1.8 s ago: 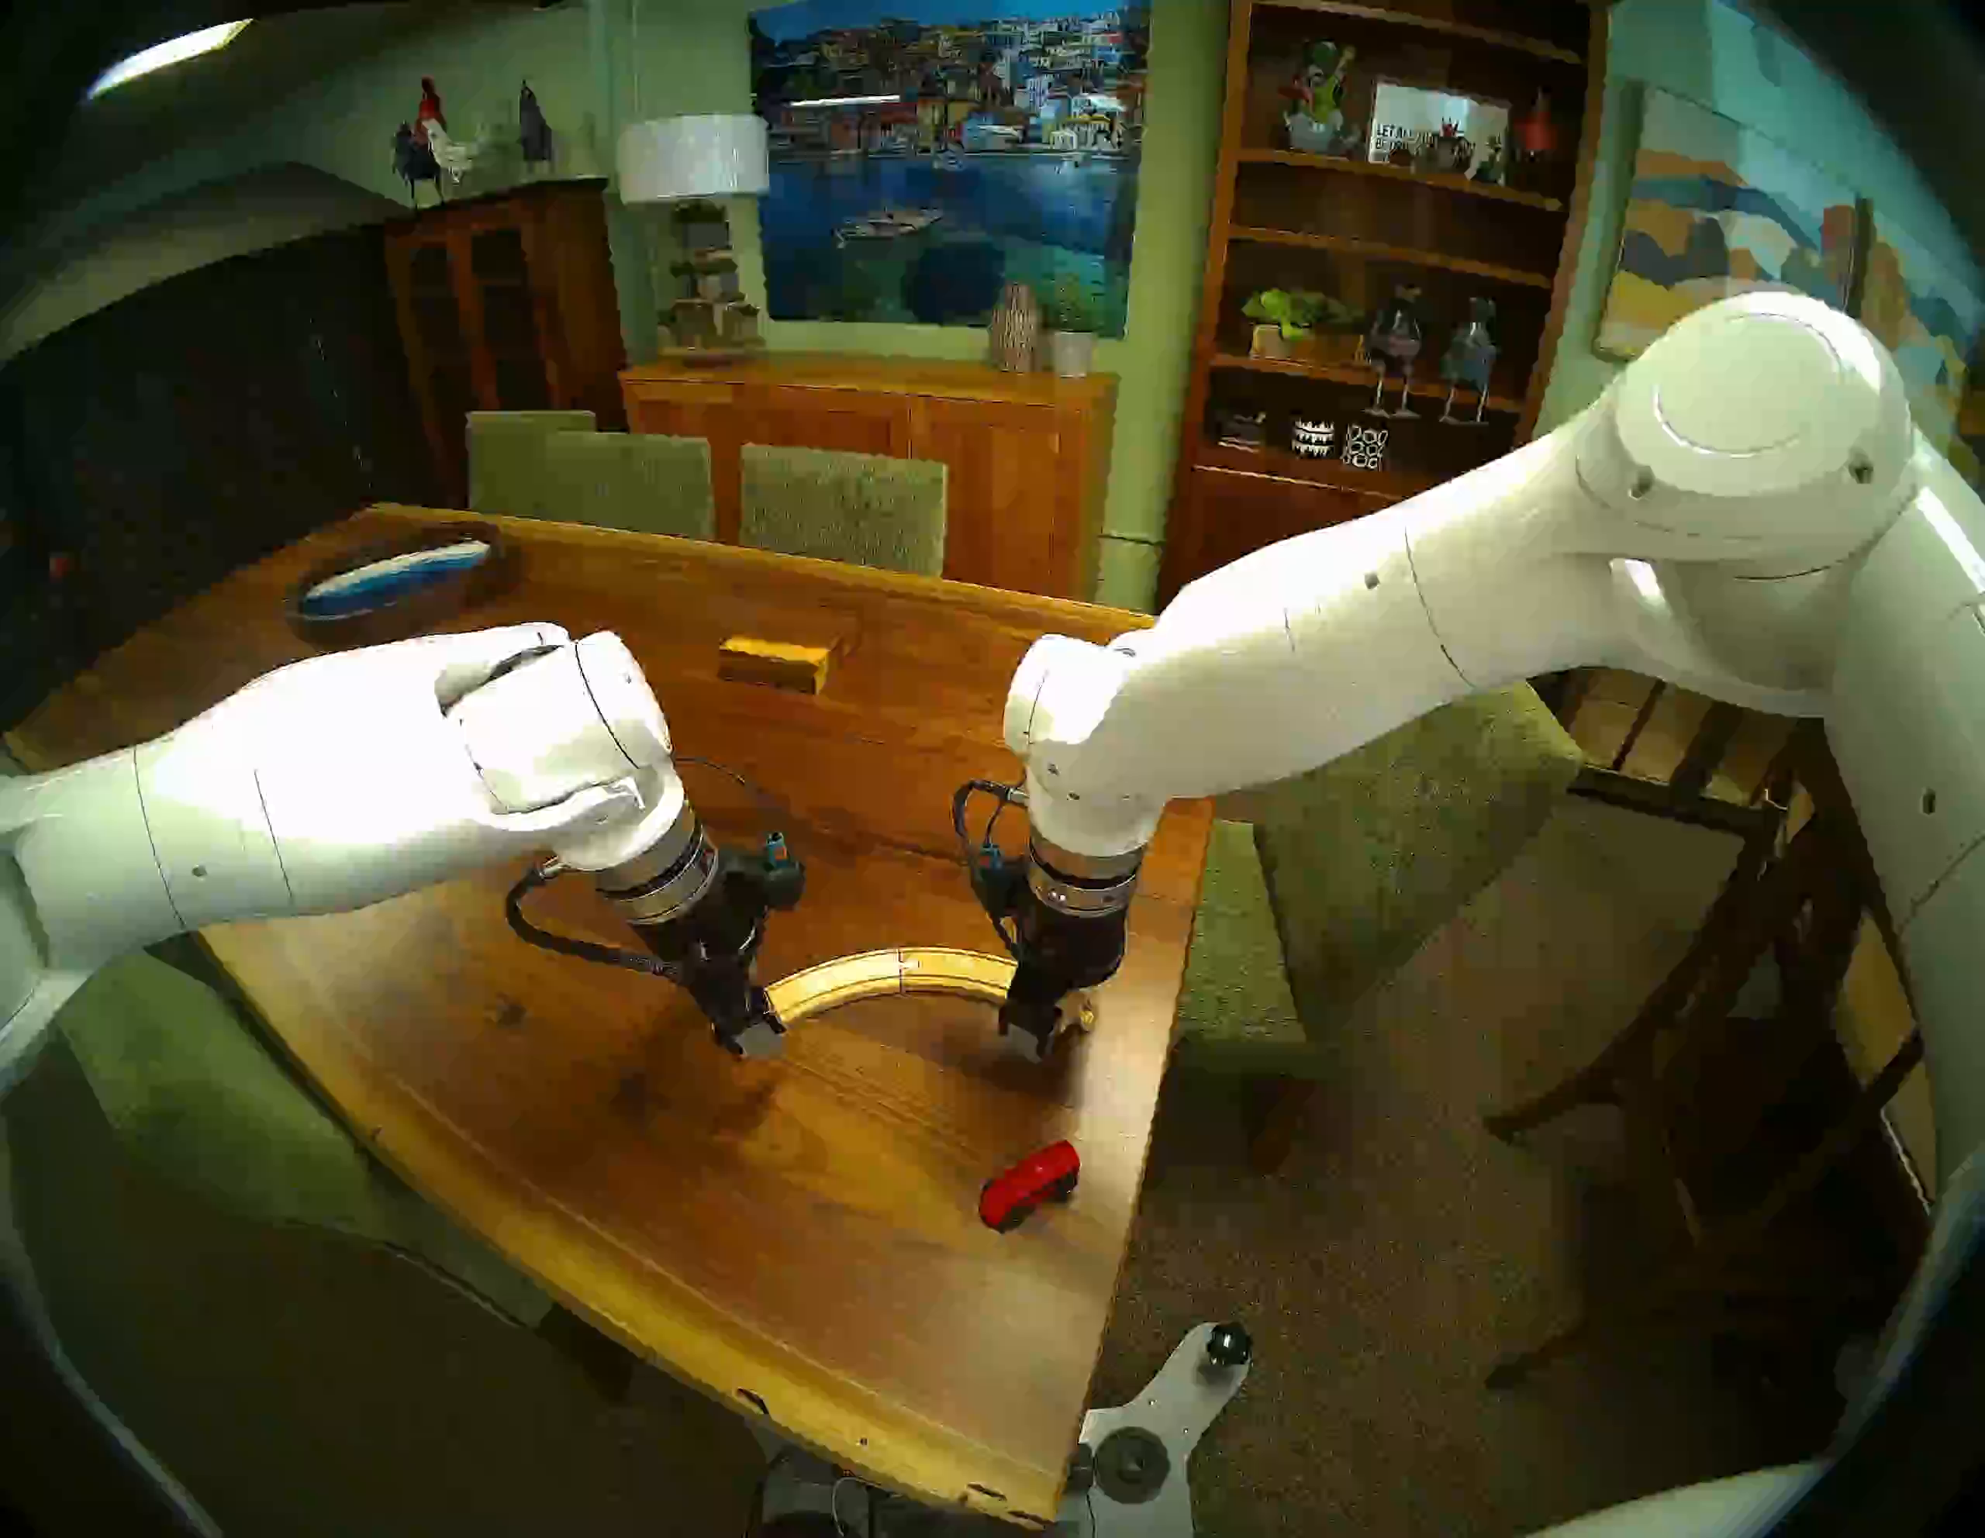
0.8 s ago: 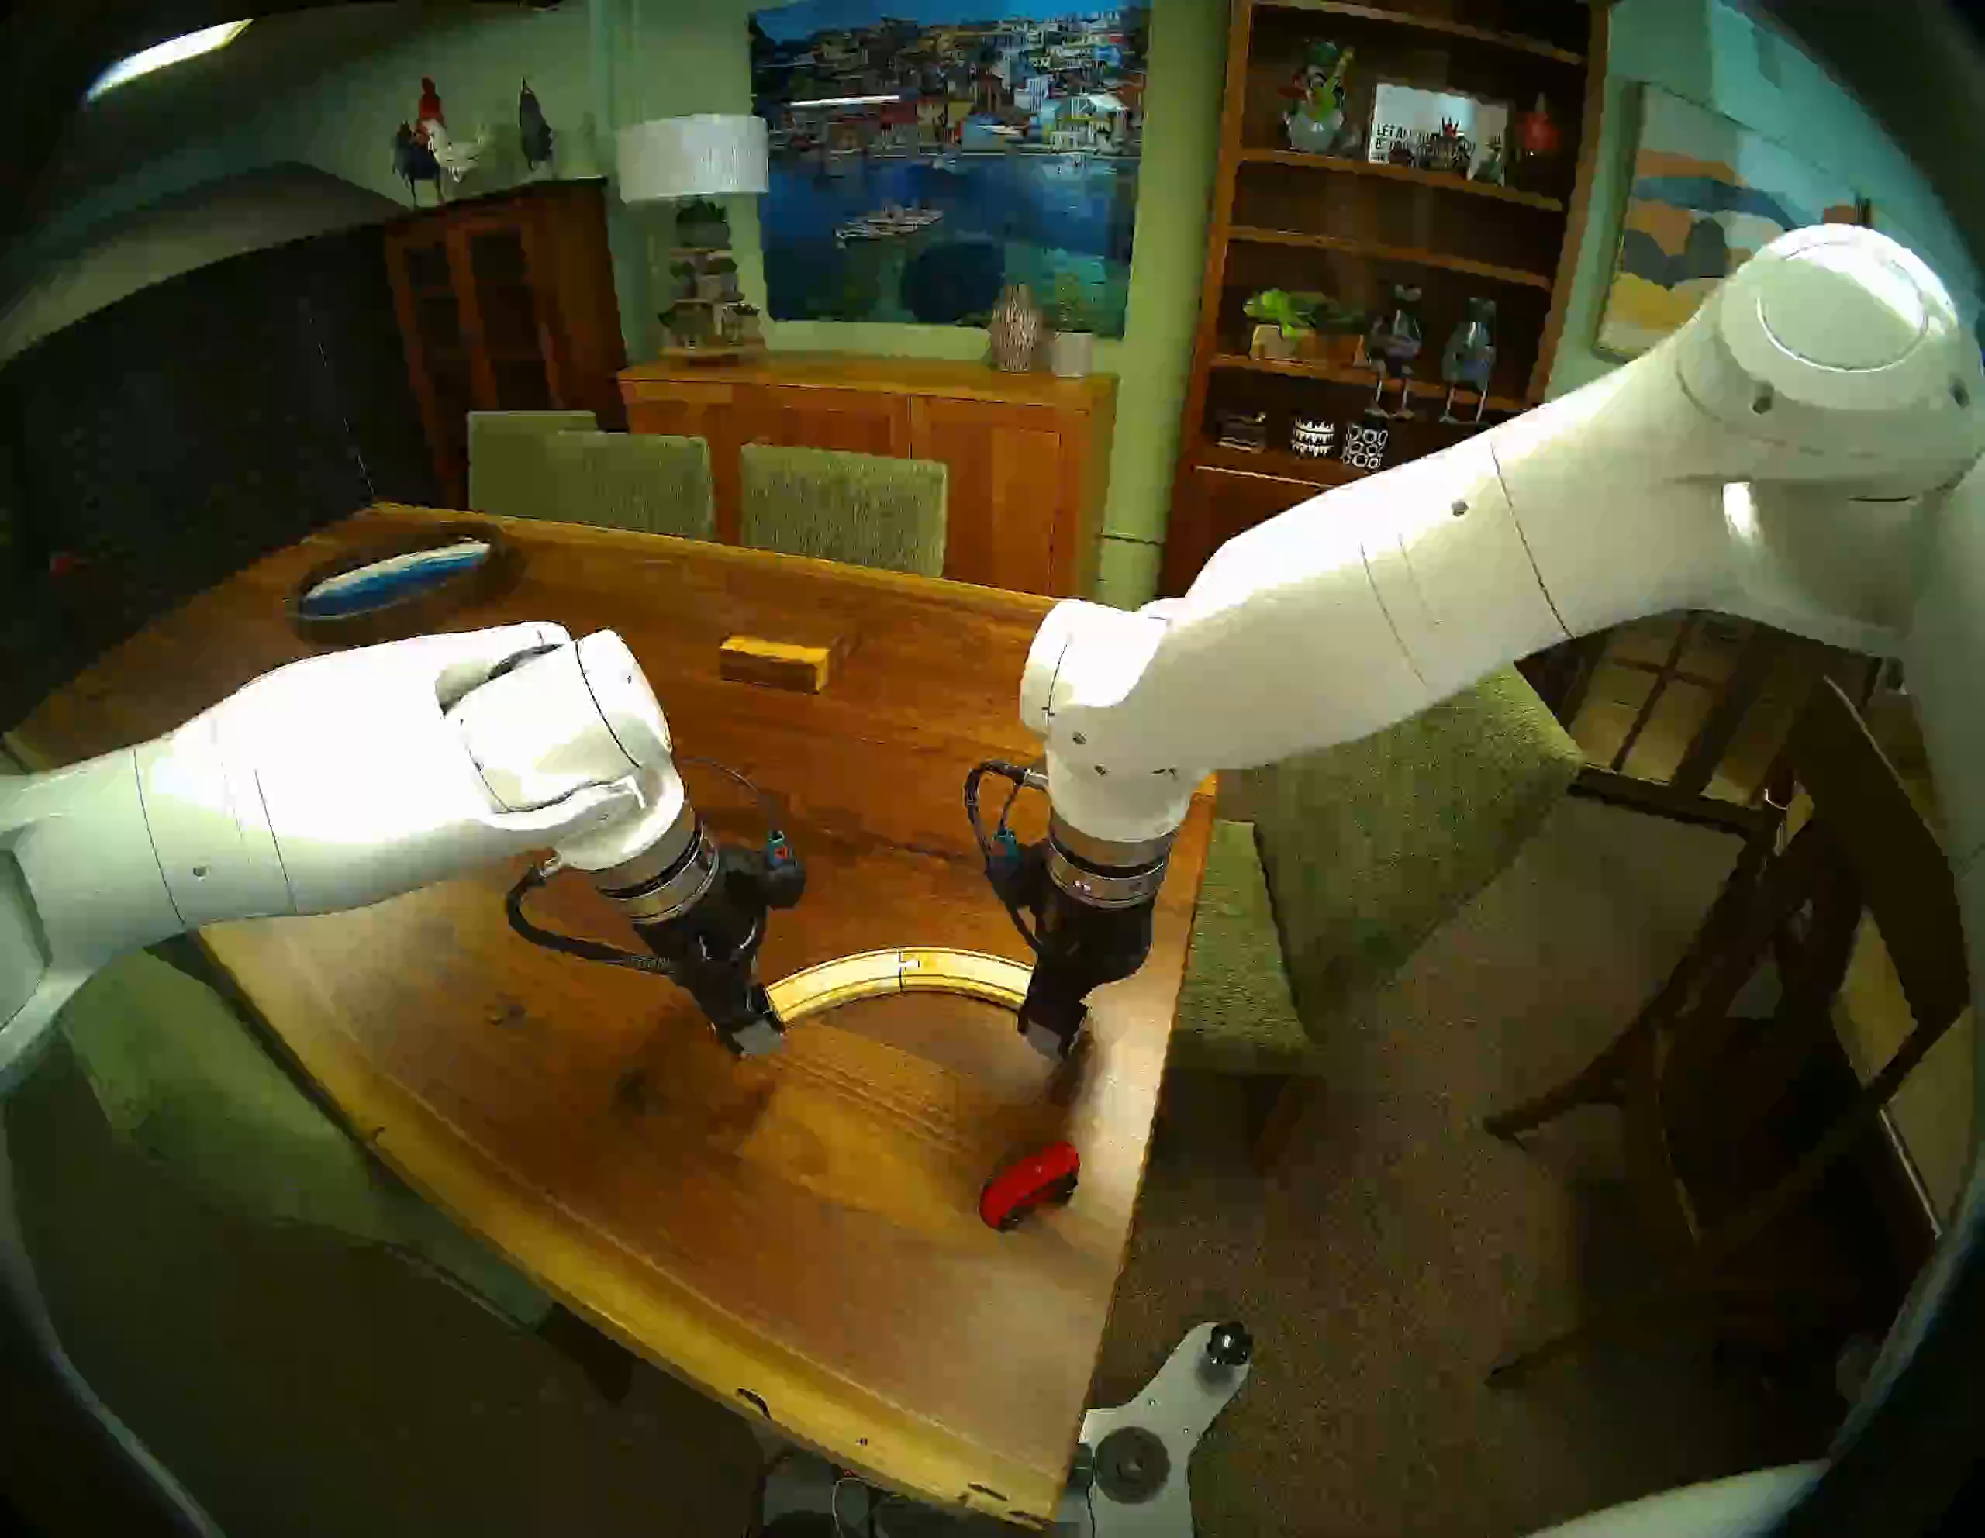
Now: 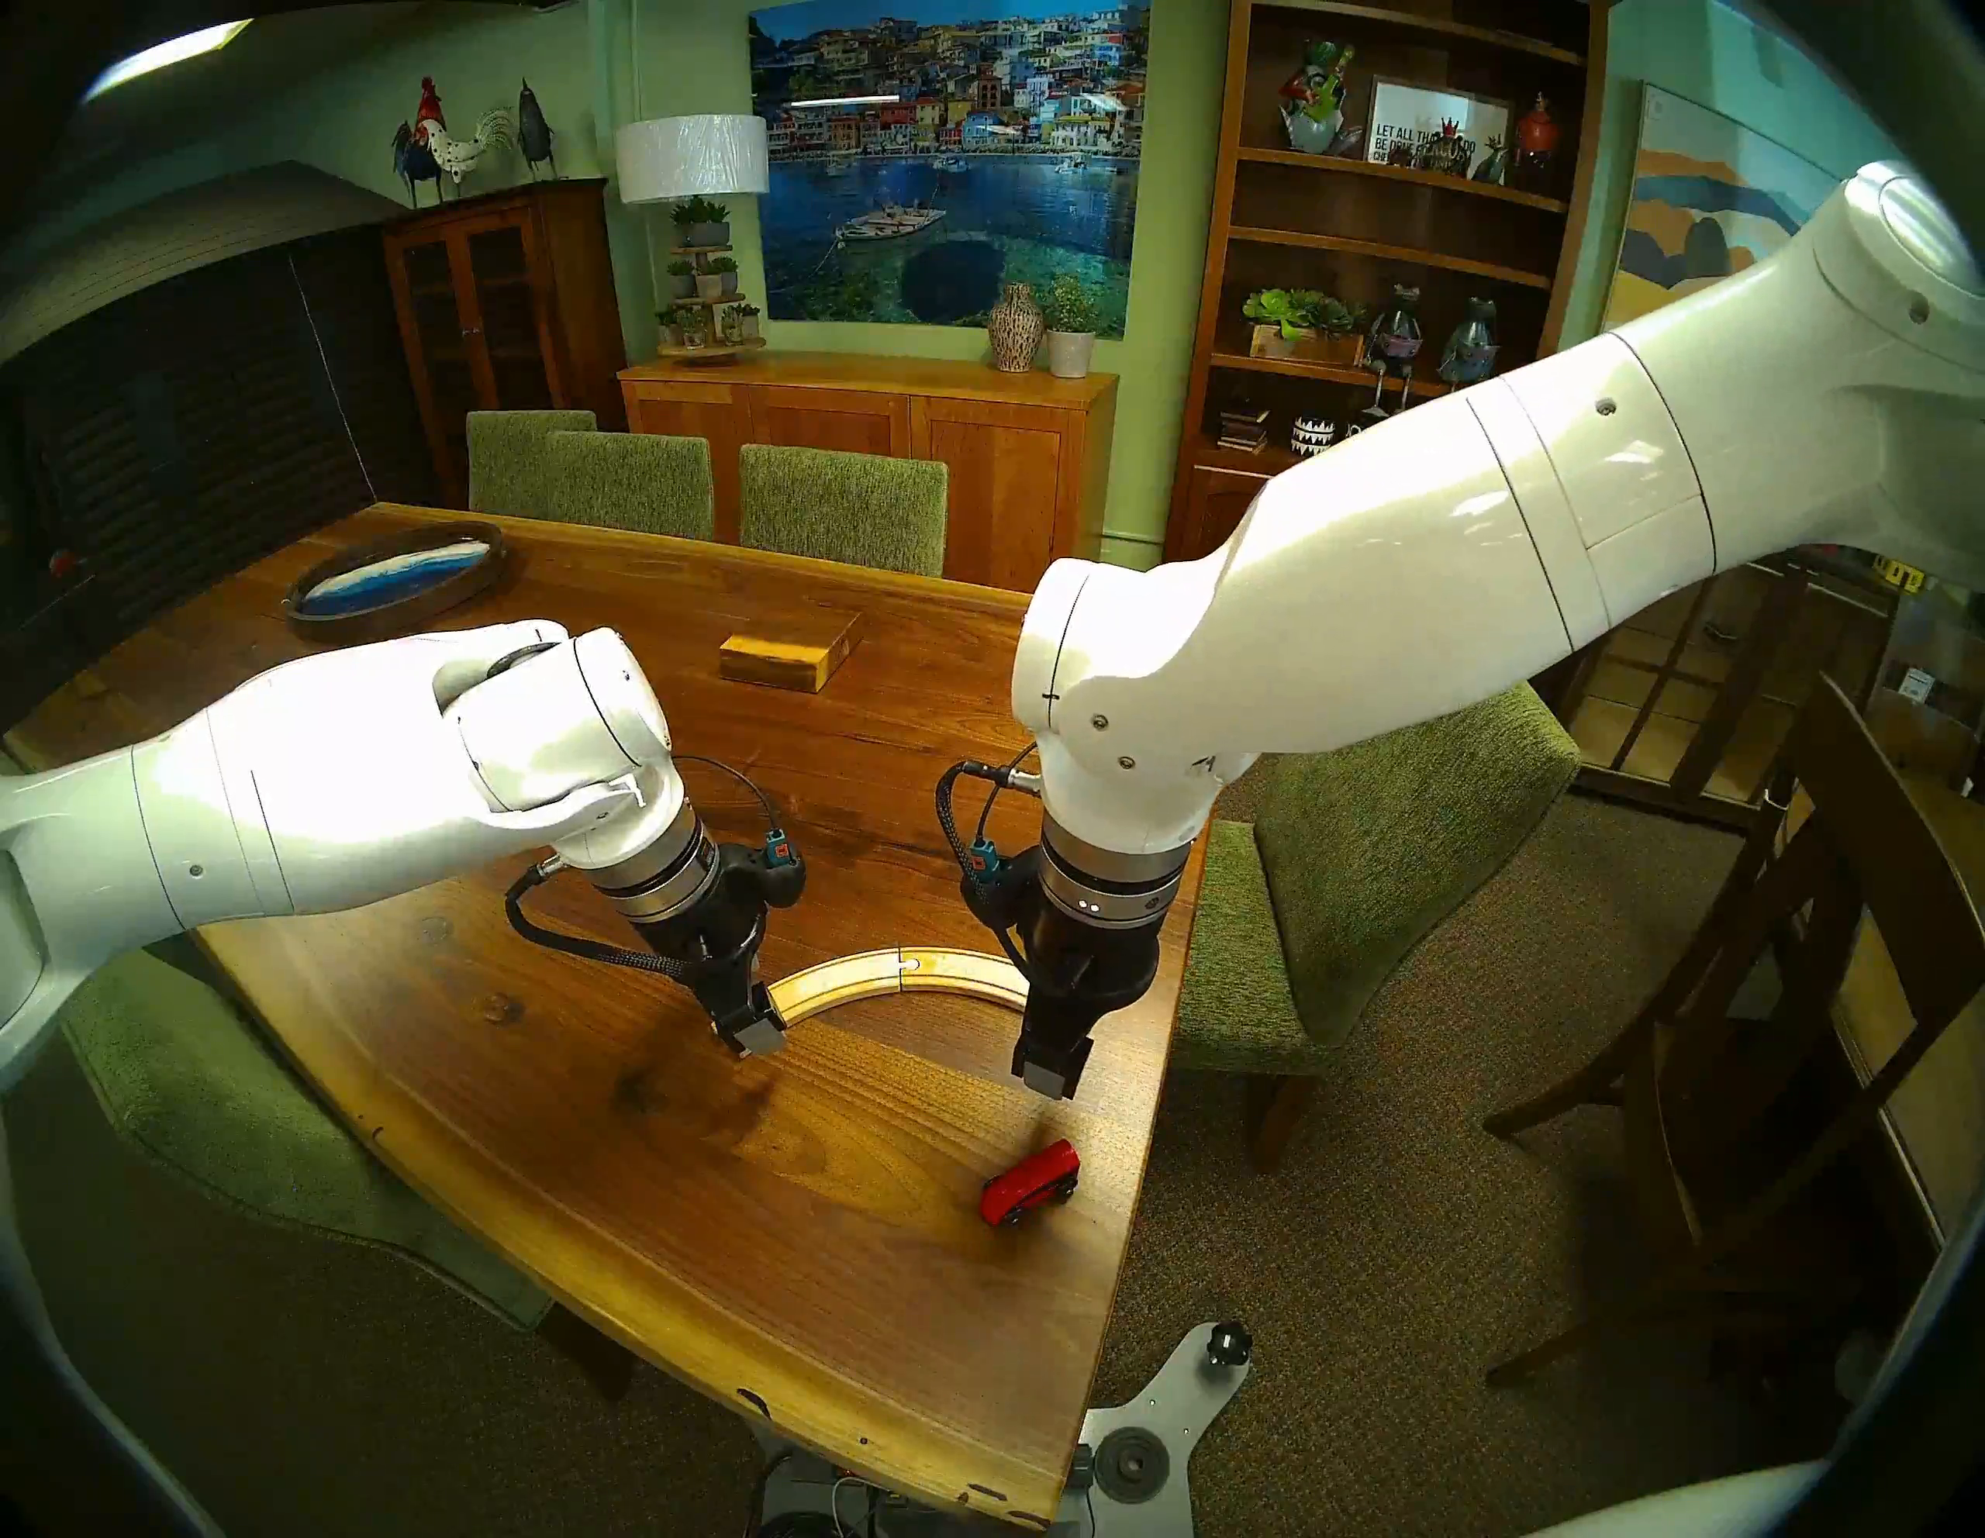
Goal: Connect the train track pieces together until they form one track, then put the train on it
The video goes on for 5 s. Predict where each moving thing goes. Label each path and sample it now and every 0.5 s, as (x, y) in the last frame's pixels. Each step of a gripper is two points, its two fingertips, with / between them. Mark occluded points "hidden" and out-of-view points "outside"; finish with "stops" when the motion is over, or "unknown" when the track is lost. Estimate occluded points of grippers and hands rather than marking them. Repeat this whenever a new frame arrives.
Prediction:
red toy train: (1030, 1185) (1030, 1185) (1030, 1185) (1030, 1185) (1030, 1185) (1030, 1185) (1030, 1185) (1030, 1185) (1027, 1194) (1014, 1175) (1048, 1110)
robot's left gripper: (740, 944)/(764, 1019) (724, 959)/(747, 1037) (679, 975)/(699, 1055) (656, 988)/(672, 1070) stops
robot's right gripper: (1098, 962)/(1059, 1056) (1097, 950)/(1056, 1043) (1095, 958)/(1056, 1053) (1086, 989)/(1051, 1092) (1060, 1037)/(1024, 1147) (1044, 1065)/(1010, 1179) (1052, 1082)/(1022, 1194) (1063, 1101)/(1035, 1209) (1061, 1102)/(1036, 1204) (1044, 1132)/(1038, 1157) (1072, 1081)/(1070, 1090)

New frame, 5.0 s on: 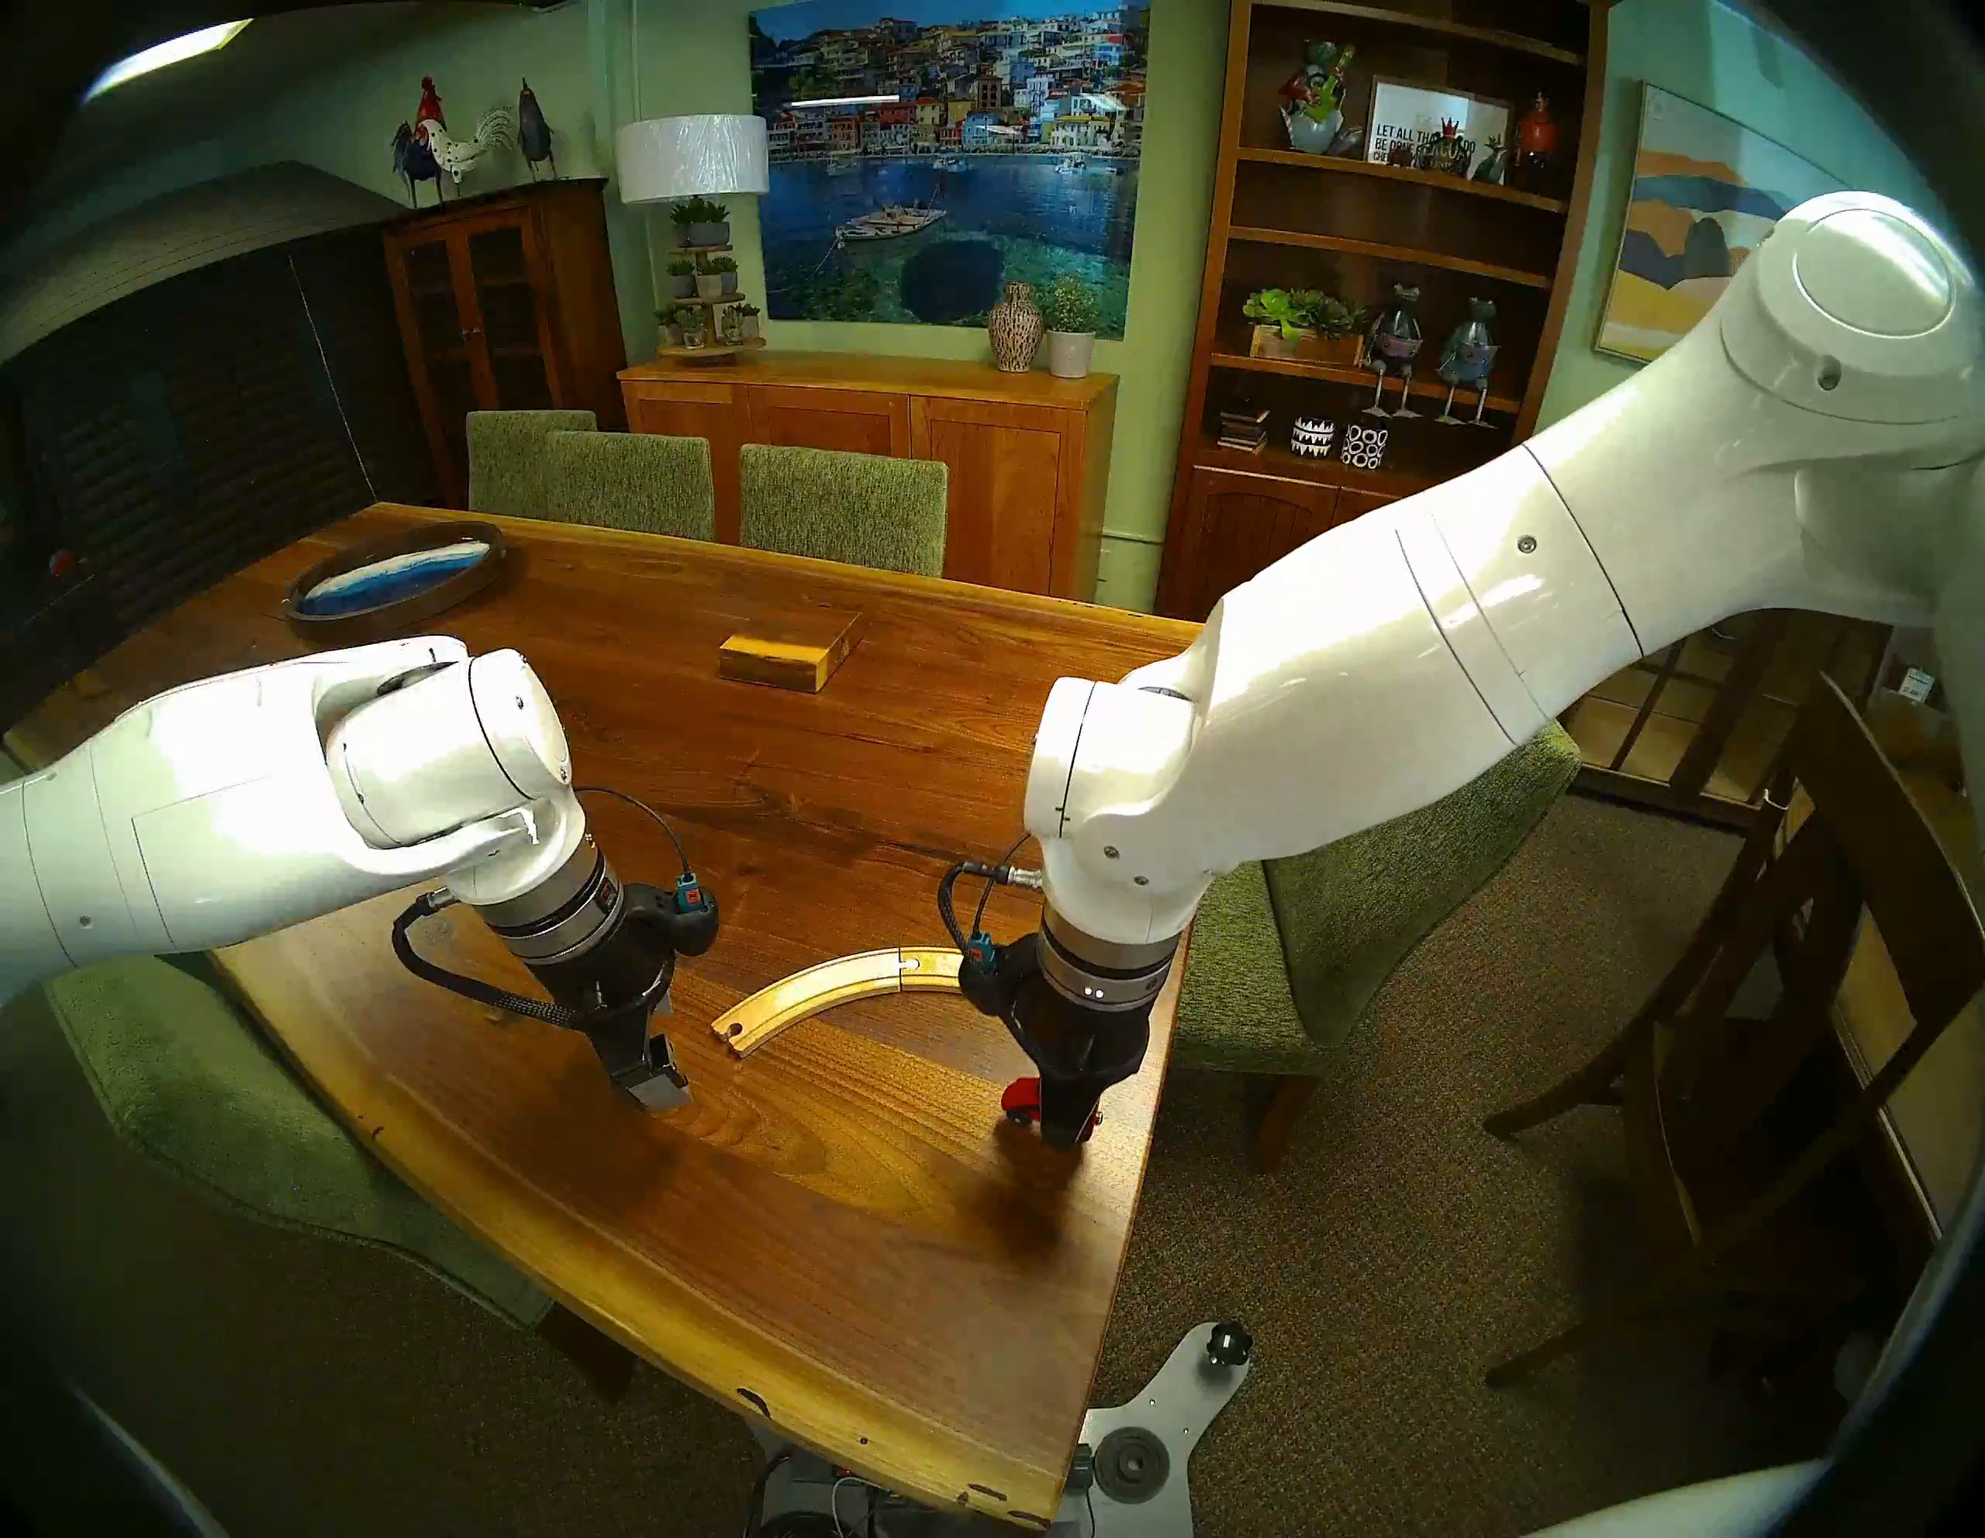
red toy train: (1048, 1110) (1056, 1020) (1050, 1005) (1042, 1007) (1041, 1002) (1040, 998) (1040, 995) (1042, 995) (1045, 978) stops
robot's right gripper: (1072, 1081)/(1070, 1090) (1082, 977)/(1079, 985) (1067, 978)/(1065, 984) (1062, 975)/(1059, 980) (1061, 965)/(1058, 970) (1057, 965)/(1054, 970) (1058, 967)/(1055, 972) (1060, 968)/(1058, 973) (1065, 947)/(1062, 952) stops

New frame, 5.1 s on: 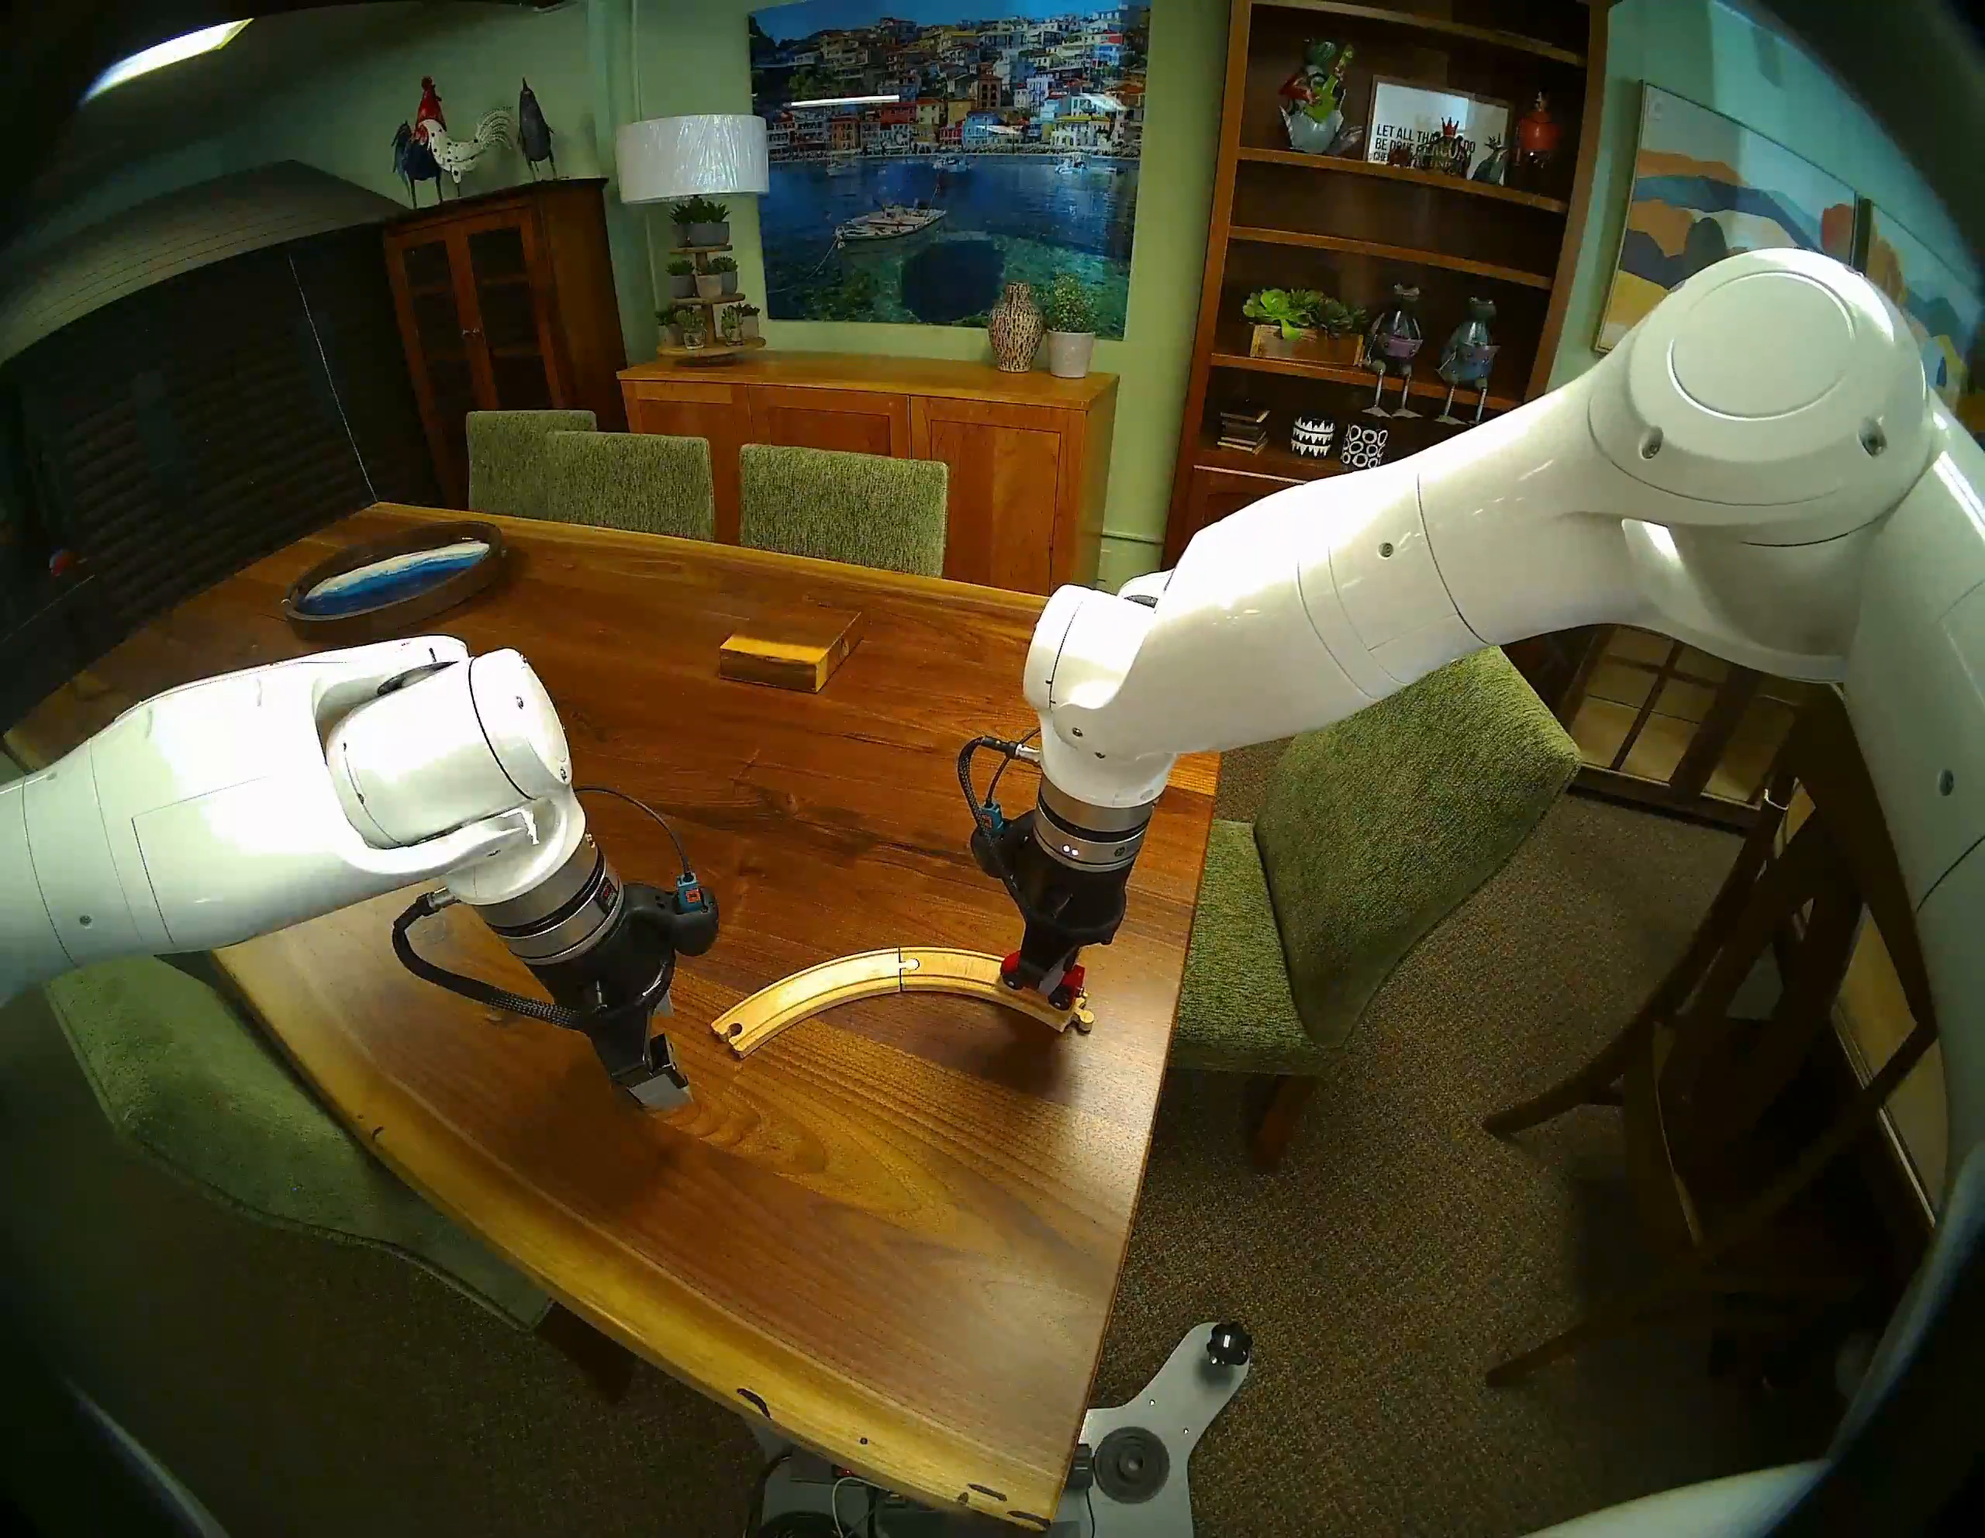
robot's right gripper: (1061, 950)/(1058, 956) (1061, 954)/(1058, 960) (1060, 954)/(1057, 959) (1058, 956)/(1055, 961) (1058, 954)/(1053, 963) (1059, 951)/(1049, 968) (1058, 953)/(1045, 976) (1066, 940)/(1038, 990) (1065, 943)/(1041, 985) (1053, 958)/(1050, 964) (1055, 964)/(1052, 970)

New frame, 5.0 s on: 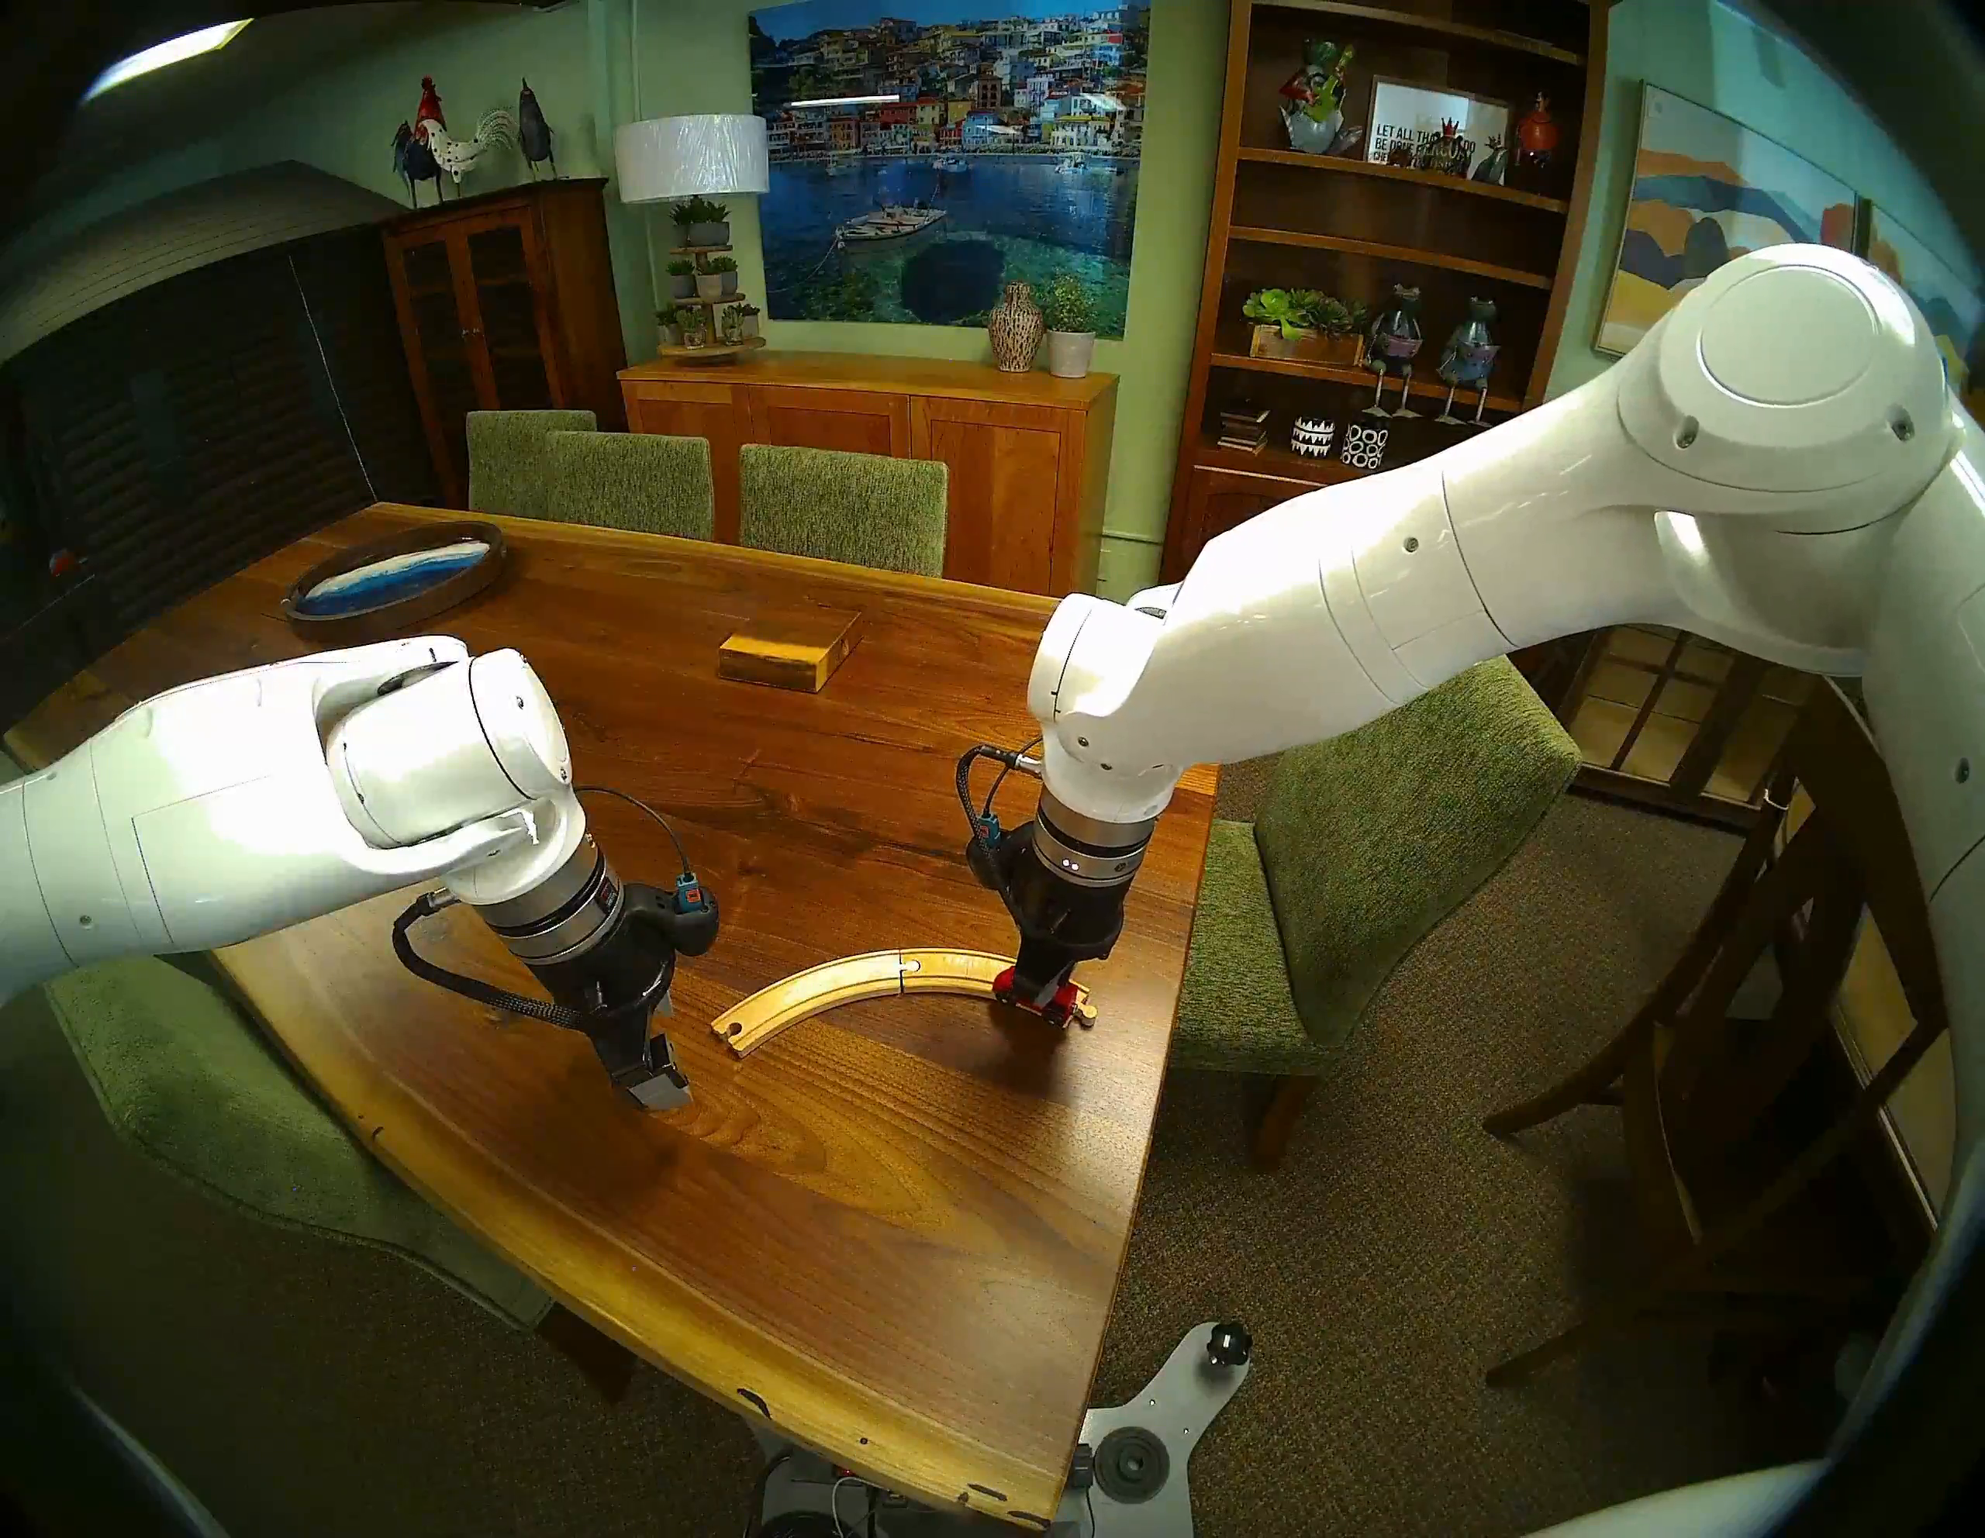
red toy train: (1036, 998) (1039, 980) (1035, 981) (1031, 982) (1030, 983) (1030, 983) (1027, 983) (1016, 979) (1000, 974) (977, 964) (940, 955)
robot's right gripper: (1055, 964)/(1052, 970) (1060, 948)/(1057, 953) (1054, 943)/(1051, 948) (1050, 949)/(1046, 954) (1051, 949)/(1047, 956) (1057, 943)/(1043, 967) (1046, 950)/(1043, 956) (1031, 945)/(1028, 950) (1019, 942)/(1016, 947) (991, 932)/(989, 937) (960, 923)/(958, 928)

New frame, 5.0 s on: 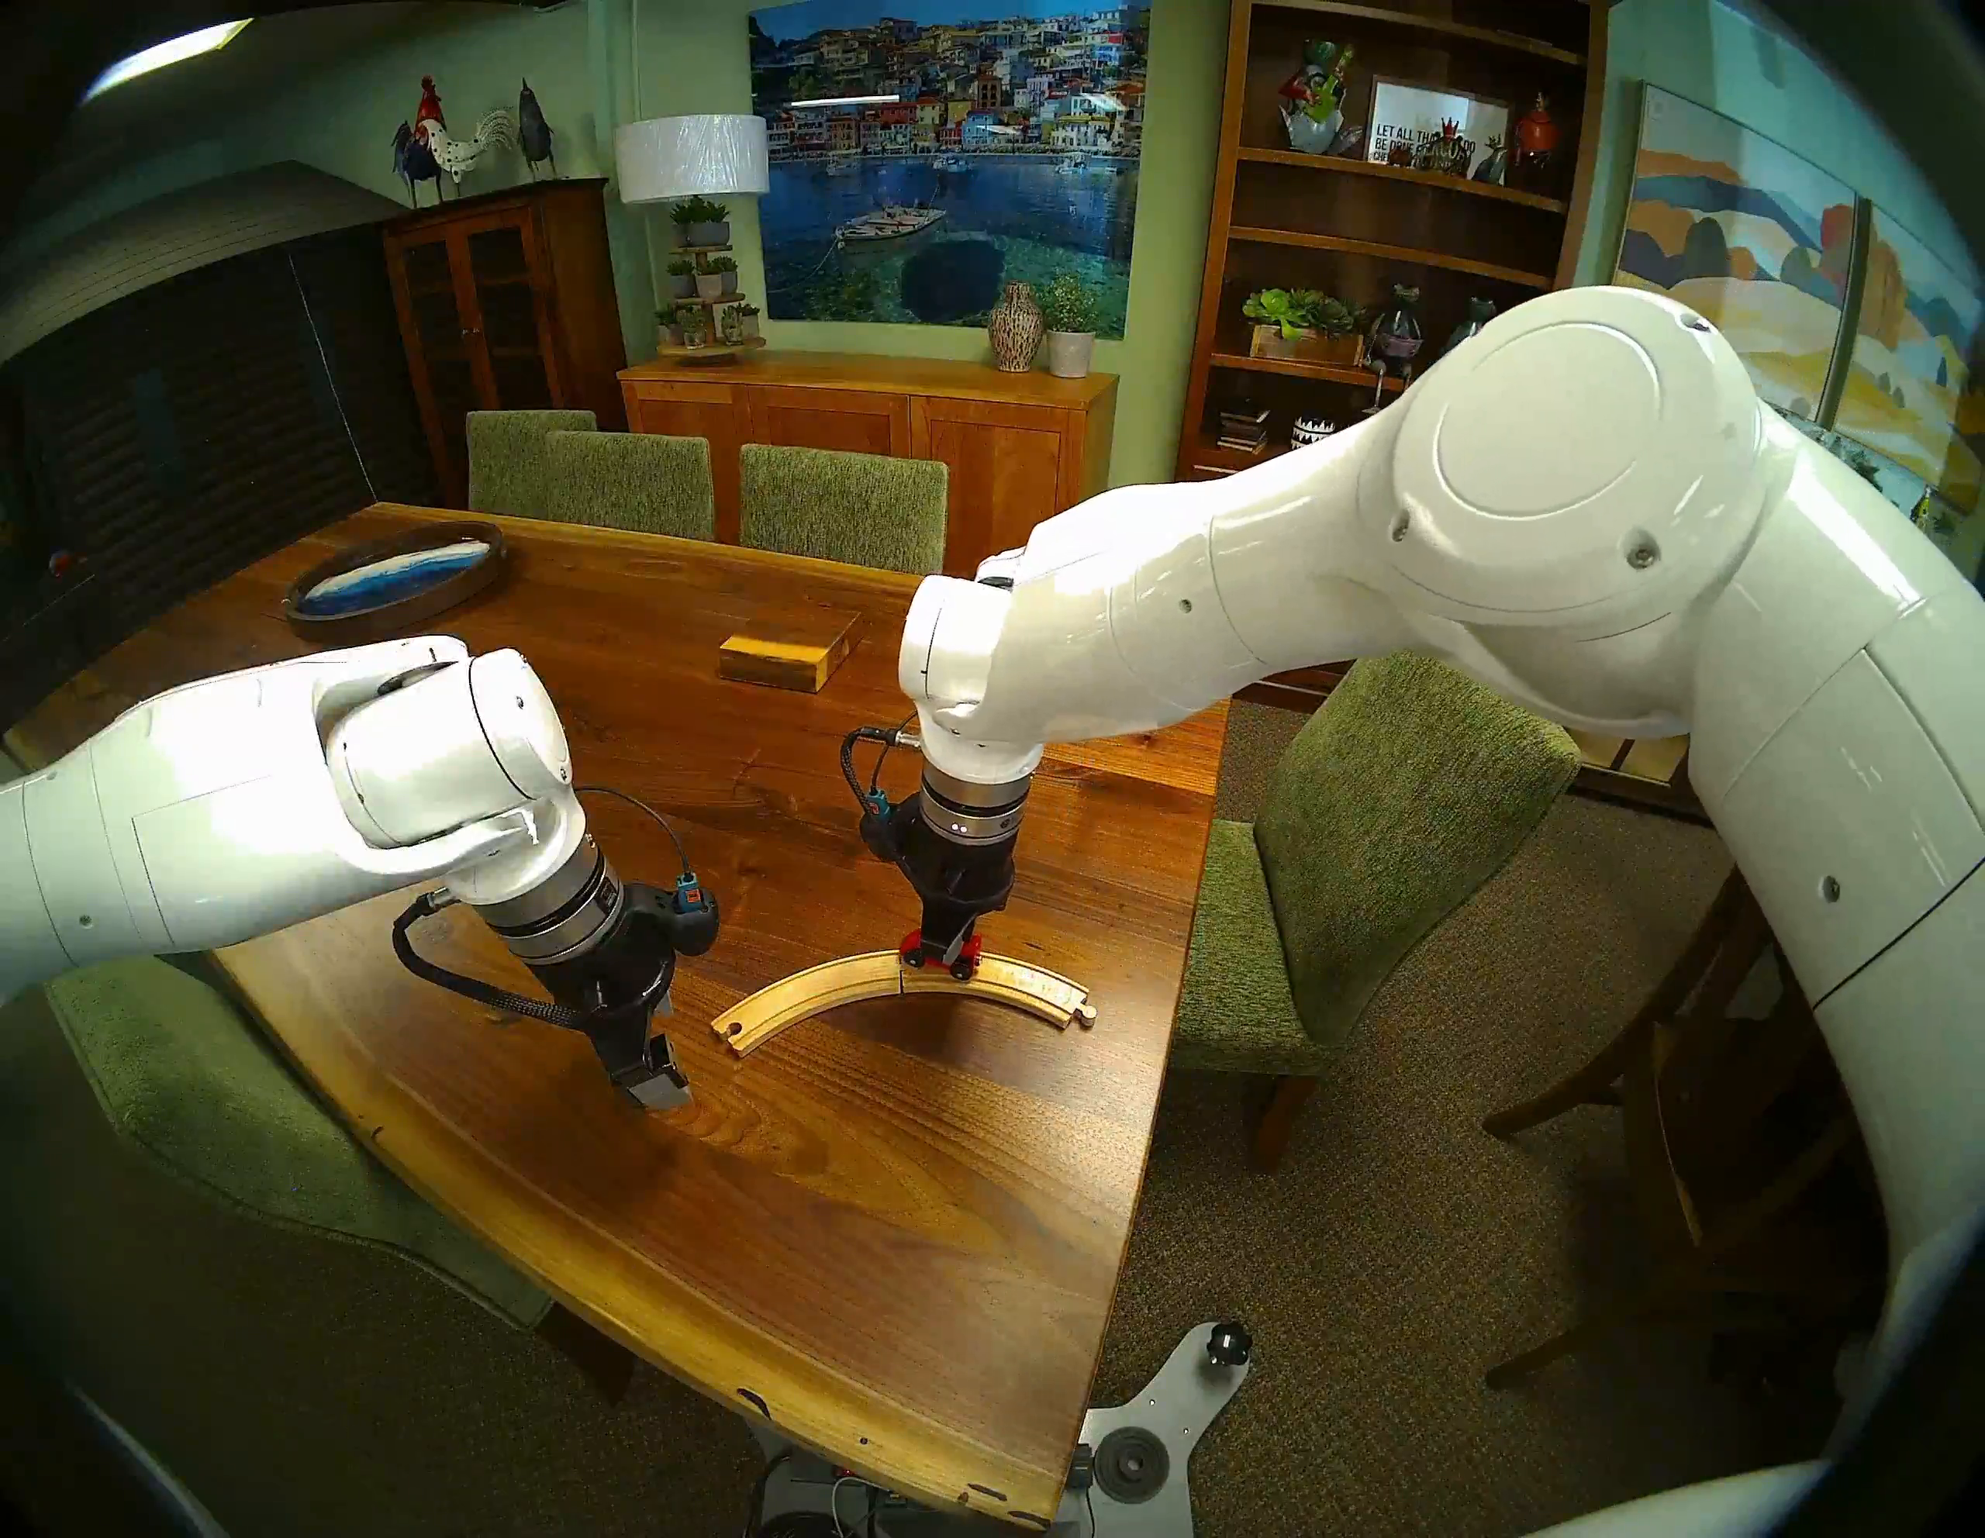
robot's right gripper: (960, 923)/(958, 928) (944, 929)/(943, 935) (941, 938)/(940, 943) (937, 937)/(935, 943) (956, 939)/(954, 945) (971, 935)/(970, 941) (967, 934)/(965, 940) (961, 939)/(960, 945) (960, 940)/(960, 946) (962, 947)/(962, 953) (968, 917)/(961, 997)

